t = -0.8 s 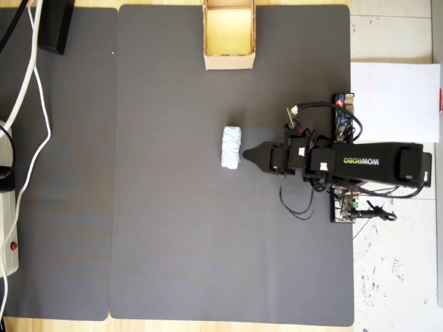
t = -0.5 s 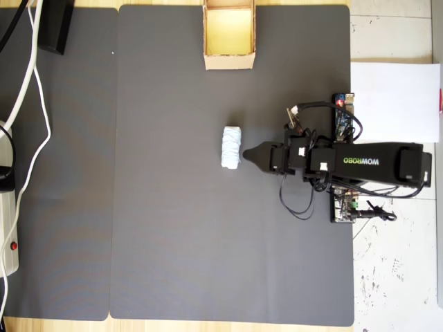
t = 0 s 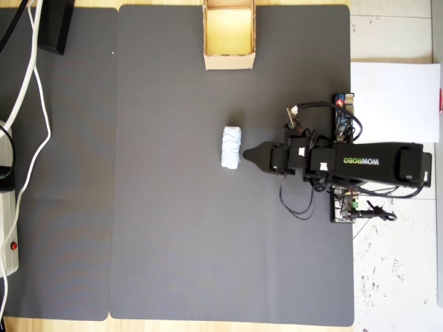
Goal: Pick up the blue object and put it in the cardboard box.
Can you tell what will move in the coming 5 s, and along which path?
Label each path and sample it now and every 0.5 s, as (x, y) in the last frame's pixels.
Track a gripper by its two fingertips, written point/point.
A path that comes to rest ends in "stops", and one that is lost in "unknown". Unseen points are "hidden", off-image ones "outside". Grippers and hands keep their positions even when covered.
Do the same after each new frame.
light blue spool of twine: (231, 147) (231, 147) (231, 147) (231, 147) (231, 147) (231, 147) (231, 147) (229, 147) (224, 145) (223, 144) (228, 119)
black robot gripper: (244, 155)/(246, 156) (244, 155)/(246, 156) (244, 155)/(246, 156) (244, 155)/(246, 156) (241, 152)/(246, 156) (233, 145)/(246, 156) (228, 145)/(244, 154) (221, 145)/(237, 150) (216, 143)/(231, 148) (215, 140)/(228, 146) (222, 113)/(230, 124)

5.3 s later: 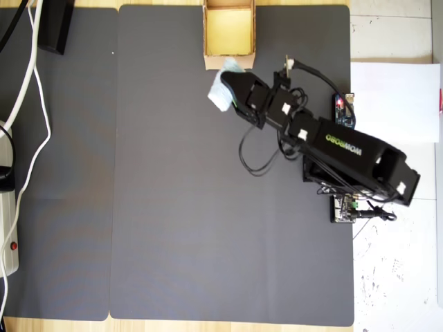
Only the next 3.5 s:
light blue spool of twine: (226, 84) (224, 27) (225, 20) stops
black robot gripper: (222, 75)/(228, 92) (223, 14)/(227, 37) (220, 29)/(226, 52) (218, 55)/(224, 78) (222, 112)/(232, 127) (235, 148)/(244, 157) (241, 158)/(247, 163) (243, 159)/(246, 160)

